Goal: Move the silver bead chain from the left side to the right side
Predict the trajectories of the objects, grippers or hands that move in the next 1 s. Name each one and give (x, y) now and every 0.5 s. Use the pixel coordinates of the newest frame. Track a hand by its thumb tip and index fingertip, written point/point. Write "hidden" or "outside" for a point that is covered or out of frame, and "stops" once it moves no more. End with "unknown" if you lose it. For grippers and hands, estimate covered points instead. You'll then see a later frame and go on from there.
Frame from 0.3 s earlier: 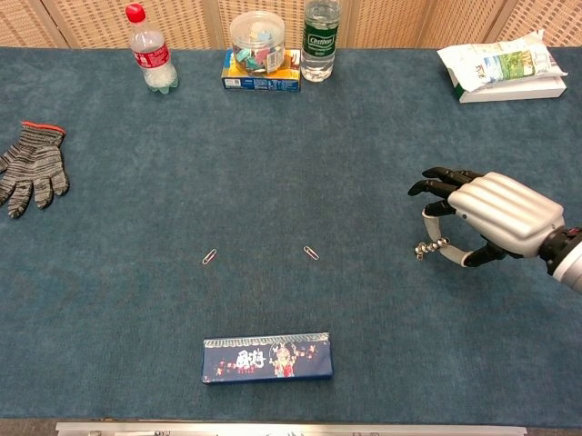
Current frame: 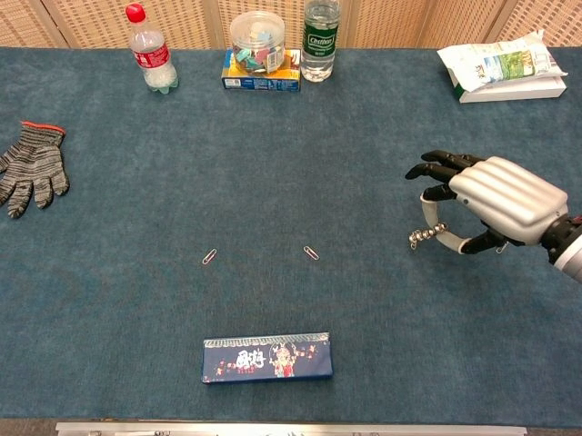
silver bead chain: (427, 233) (426, 144) (394, 152)
small paper clip: (413, 244) (411, 157) (400, 167)
five-fingered robot hand: (437, 235)/(434, 226) (435, 146)/(434, 136) (441, 117)/(419, 56)

